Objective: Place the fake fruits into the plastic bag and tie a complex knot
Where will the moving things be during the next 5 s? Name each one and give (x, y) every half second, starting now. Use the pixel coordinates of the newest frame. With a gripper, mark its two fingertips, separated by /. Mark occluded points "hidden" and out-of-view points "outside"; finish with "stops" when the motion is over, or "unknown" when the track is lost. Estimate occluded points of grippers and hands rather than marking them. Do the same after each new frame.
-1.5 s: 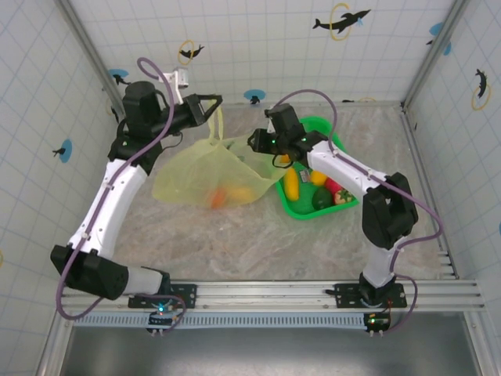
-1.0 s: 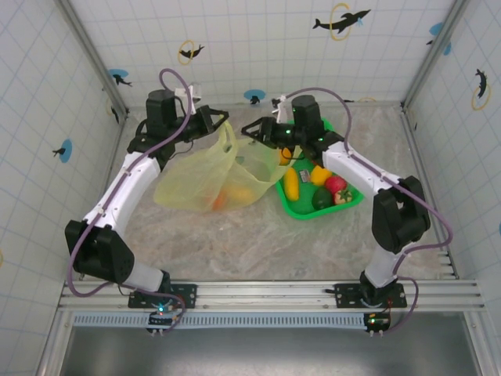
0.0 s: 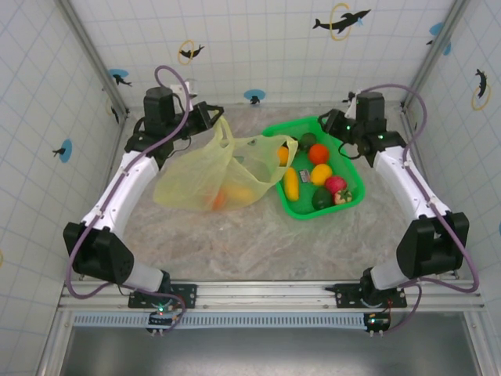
yellow lemon: (321, 175) (320, 175) (319, 175) (318, 175) (302, 153) (285, 132) (254, 135) (254, 152) (242, 167) (241, 173) (241, 175)
robot's right gripper: (319, 118)/(329, 123) (311, 165)/(326, 171) (308, 173)/(326, 180) (309, 171)/(324, 177) (311, 155)/(326, 161) (293, 119)/(307, 121) (245, 141)/(257, 131) (247, 165)/(261, 157) (226, 165)/(242, 155) (234, 161)/(245, 154) (243, 154)/(252, 147)

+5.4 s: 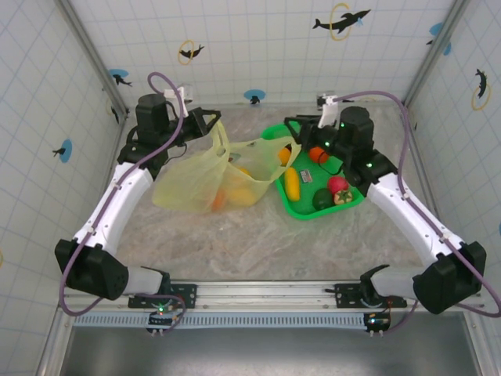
red-orange tangerine: (319, 153) (319, 153) (318, 153) (317, 152) (315, 148) (305, 132) (258, 132) (245, 150) (232, 168) (227, 172) (224, 174)
robot's right gripper: (285, 120)/(295, 118) (310, 140)/(324, 143) (312, 143)/(331, 150) (309, 147)/(328, 153) (310, 151)/(326, 155) (305, 123)/(320, 127) (250, 133)/(264, 127) (247, 162)/(262, 155) (222, 164)/(241, 158) (229, 163)/(241, 159) (243, 149)/(250, 146)

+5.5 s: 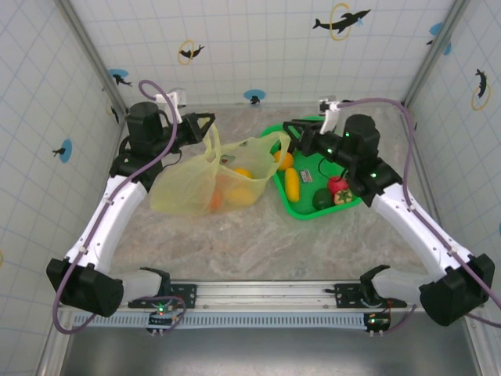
red apple: (337, 186) (337, 186) (337, 186) (337, 186) hidden hidden hidden hidden (316, 170) (311, 145) (282, 127)
dark green avocado: (323, 199) (323, 199) (323, 199) (319, 200) (310, 203) stops
robot's left gripper: (214, 117)/(214, 117) (215, 118)/(215, 118) (220, 124)/(220, 124) (224, 127)/(224, 127) stops
robot's right gripper: (284, 125)/(291, 123) (322, 141)/(333, 143) (328, 177)/(345, 179) (327, 186)/(347, 187) (323, 187)/(340, 189) (317, 181)/(336, 184) (313, 168)/(334, 172) (306, 163)/(326, 168) (309, 164)/(324, 168) (314, 140)/(328, 145) (262, 120)/(277, 118)

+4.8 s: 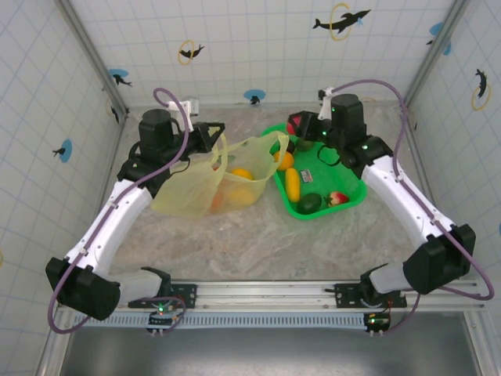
red apple: (298, 125) (258, 131) (243, 160) (233, 178) (230, 179) stops
robot's right gripper: (291, 118)/(306, 121) (248, 130)/(263, 124) (236, 164)/(251, 158) (225, 171)/(243, 165) (242, 152)/(250, 150) (273, 152)/(281, 149) (297, 169)/(310, 168) (302, 183)/(322, 188) (307, 182)/(325, 196) (306, 190)/(321, 203) (304, 197)/(316, 208)

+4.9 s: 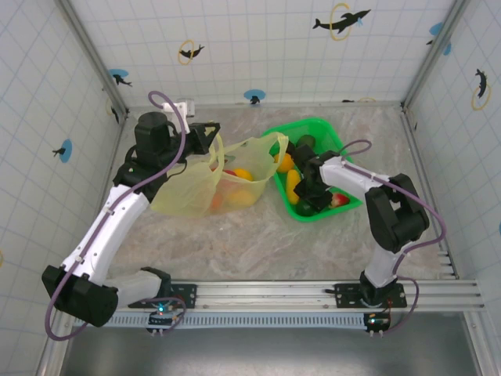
dark green avocado: (307, 206) (313, 188) (315, 163) (288, 139) (253, 149) (240, 165) (225, 189) (228, 208) stops
robot's right gripper: (304, 197)/(317, 209) (312, 186)/(324, 197) (314, 159)/(325, 170) (294, 128)/(305, 127) (237, 153)/(250, 145) (229, 163)/(243, 154) (213, 167)/(228, 158) (235, 152)/(237, 152) (273, 129)/(276, 127) (305, 166)/(310, 166) (281, 221)/(287, 219)

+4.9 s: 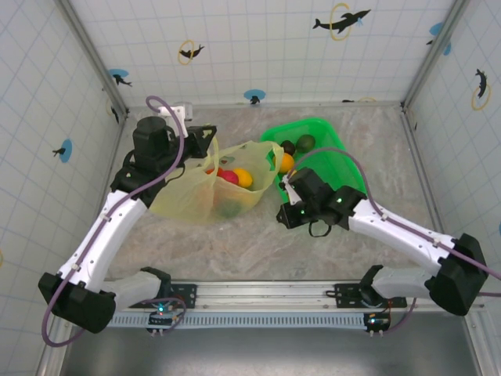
translucent yellow plastic bag: (216, 183) (216, 184) (217, 184) (217, 185) (217, 185) (220, 180) (262, 162) (279, 155) (264, 157) (269, 163) (274, 169)
green plastic basket: (314, 168) (315, 145) (317, 122) stops
yellow lemon: (242, 178) (242, 178) (242, 178) (242, 178) (242, 178) (246, 174) (294, 172) (312, 174) (291, 175) (294, 179) (296, 183)
red-orange tangerine: (214, 176) (214, 176) (214, 176) (214, 176) (214, 176) (220, 178) (260, 173) (273, 169) (252, 168) (254, 168) (257, 169)
red apple: (229, 179) (229, 179) (229, 179) (229, 179) (229, 179) (233, 179) (279, 172) (291, 168) (262, 168) (265, 172) (268, 177)
dark green avocado: (228, 208) (228, 208) (228, 208) (228, 208) (228, 208) (230, 203) (264, 190) (272, 184) (250, 186) (248, 189) (247, 192)
red and cream strawberry: hidden hidden (347, 132) (338, 129) (336, 130) hidden (334, 130) (334, 130) (334, 130) hidden hidden
yellow-orange round fruit: (284, 162) (286, 144) (287, 126) stops
olive green round fruit: (305, 143) (302, 123) (298, 103) stops
dark purple fruit: (287, 148) (287, 131) (287, 114) stops
orange-red peach: (210, 201) (210, 201) (210, 201) (210, 201) (210, 201) (217, 196) (270, 187) (288, 182) (265, 182) (265, 184) (265, 186)
yellow mango: (243, 197) (243, 197) (243, 197) (243, 197) (243, 197) (250, 191) (295, 187) (309, 186) (287, 187) (289, 191) (291, 194)
robot's left gripper: (215, 129)/(215, 129) (215, 132)/(215, 132) (216, 135)/(216, 135) (213, 141)/(213, 141) (212, 145)/(212, 145) (213, 145)/(213, 145) (204, 113)/(204, 113) (216, 103)/(216, 103) (215, 107)/(215, 107) (222, 129)/(227, 130) (235, 148)/(245, 157)
robot's right gripper: (278, 217)/(282, 216) (305, 219)/(314, 217) (312, 164)/(324, 165) (294, 143)/(308, 142) (272, 159)/(280, 157) (271, 150)/(271, 150) (286, 89)/(286, 89) (309, 94)/(309, 94) (310, 101)/(310, 101) (304, 114)/(304, 114) (301, 114)/(302, 114)

